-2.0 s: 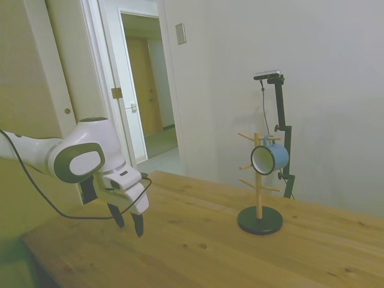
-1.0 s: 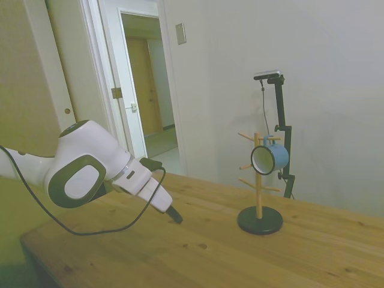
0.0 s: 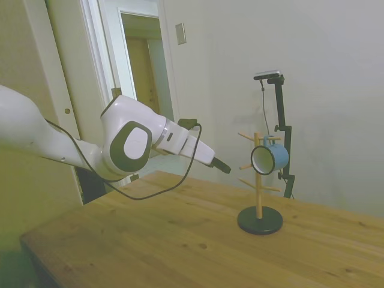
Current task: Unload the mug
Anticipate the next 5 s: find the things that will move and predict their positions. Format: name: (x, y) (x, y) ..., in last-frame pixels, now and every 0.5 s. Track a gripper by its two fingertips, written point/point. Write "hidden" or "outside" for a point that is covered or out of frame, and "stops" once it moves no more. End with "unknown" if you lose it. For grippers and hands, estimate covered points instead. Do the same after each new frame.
gripper: (228, 170)/(213, 165) (245, 162)/(229, 157) (246, 163)/(230, 158) (263, 166)/(245, 159) (277, 171)/(258, 162) (289, 164)/(268, 155) (294, 159)/(273, 153) (292, 158)/(277, 154) (289, 156)/(282, 155) (289, 156)/(288, 156) (291, 158)/(291, 158)

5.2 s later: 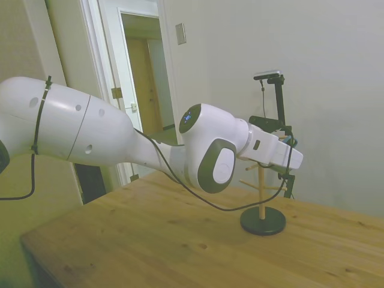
blue enamel mug: (278, 156) (263, 167) (245, 178) (218, 187) (194, 205) (200, 218) (212, 215) (215, 214) stops
gripper: (293, 162)/(293, 162) (283, 177)/(283, 177) (260, 186)/(260, 186) (231, 194)/(231, 194) (206, 213)/(206, 213) (207, 226)/(207, 226) (223, 223)/(223, 223) (227, 221)/(224, 221) (232, 214)/(221, 212) (227, 204)/(208, 201) (212, 207)/(191, 204)

